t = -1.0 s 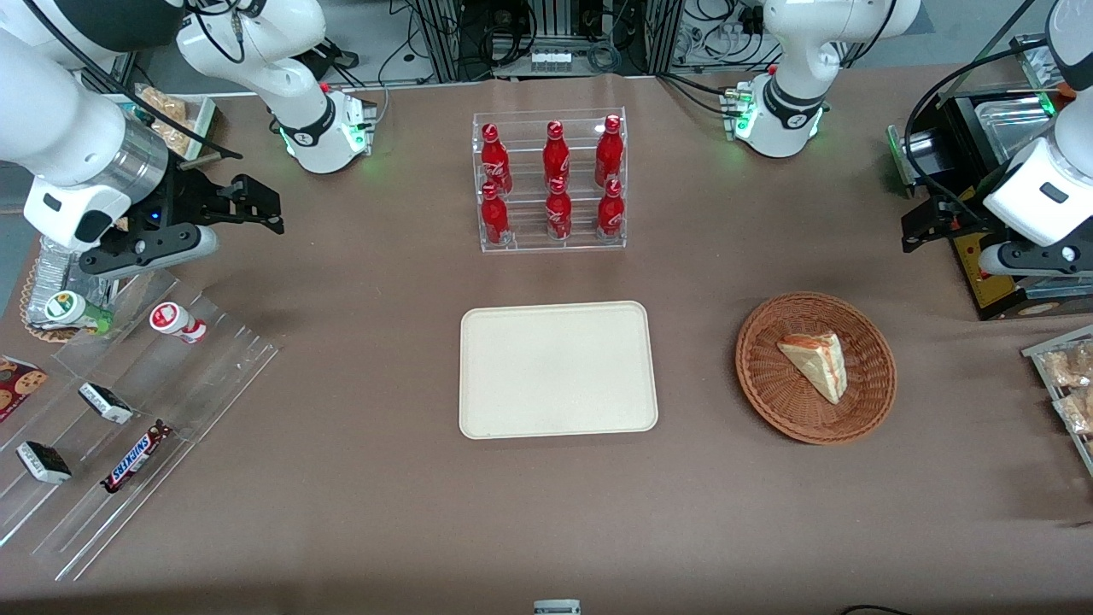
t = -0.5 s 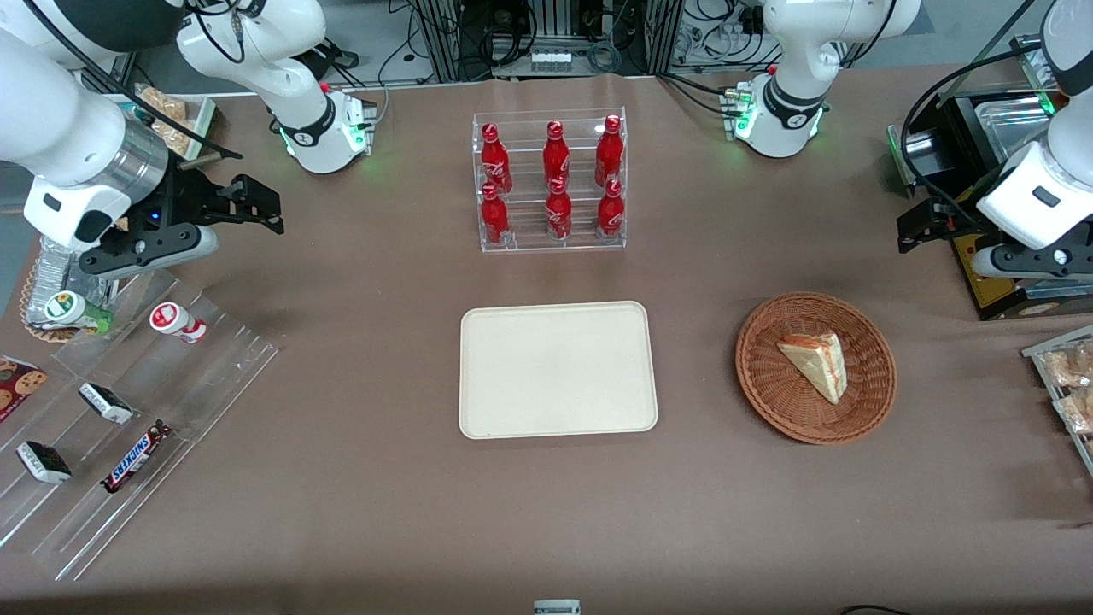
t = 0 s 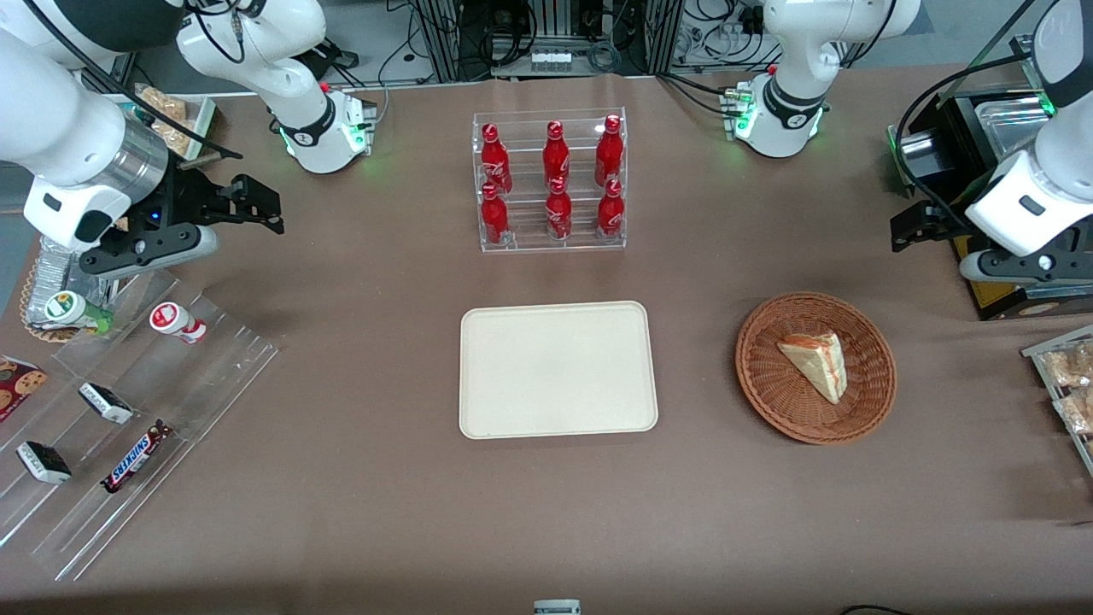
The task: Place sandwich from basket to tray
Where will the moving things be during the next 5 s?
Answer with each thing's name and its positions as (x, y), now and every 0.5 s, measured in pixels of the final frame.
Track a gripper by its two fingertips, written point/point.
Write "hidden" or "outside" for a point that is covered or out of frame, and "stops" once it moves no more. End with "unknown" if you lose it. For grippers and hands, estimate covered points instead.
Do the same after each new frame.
triangular sandwich: (818, 364) (818, 364) (818, 364) (818, 365) (818, 369) (785, 373) (656, 377) (568, 371) (559, 369) stops
gripper: (897, 246)/(966, 247) (859, 295)/(919, 297) (834, 332)/(885, 326) (815, 362)/(848, 334) (813, 365)/(828, 346) (790, 364)/(797, 359) (640, 356)/(647, 353) (559, 353)/(566, 351) (557, 353)/(567, 351) (537, 353)/(583, 345) (611, 343)/(664, 326)

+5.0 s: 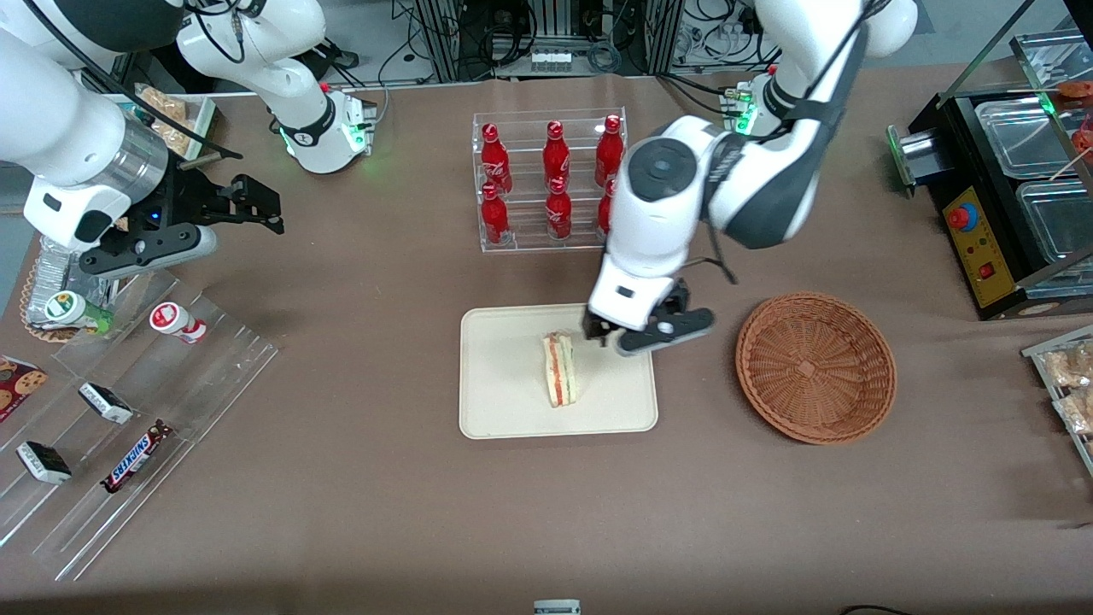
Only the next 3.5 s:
gripper: (603, 343)/(656, 327) (743, 349)/(798, 330) (786, 315)/(844, 297) (826, 304)/(882, 284) (855, 283)/(913, 269) (884, 260)/(953, 253) (918, 238)/(989, 228) (902, 238)/(973, 229)

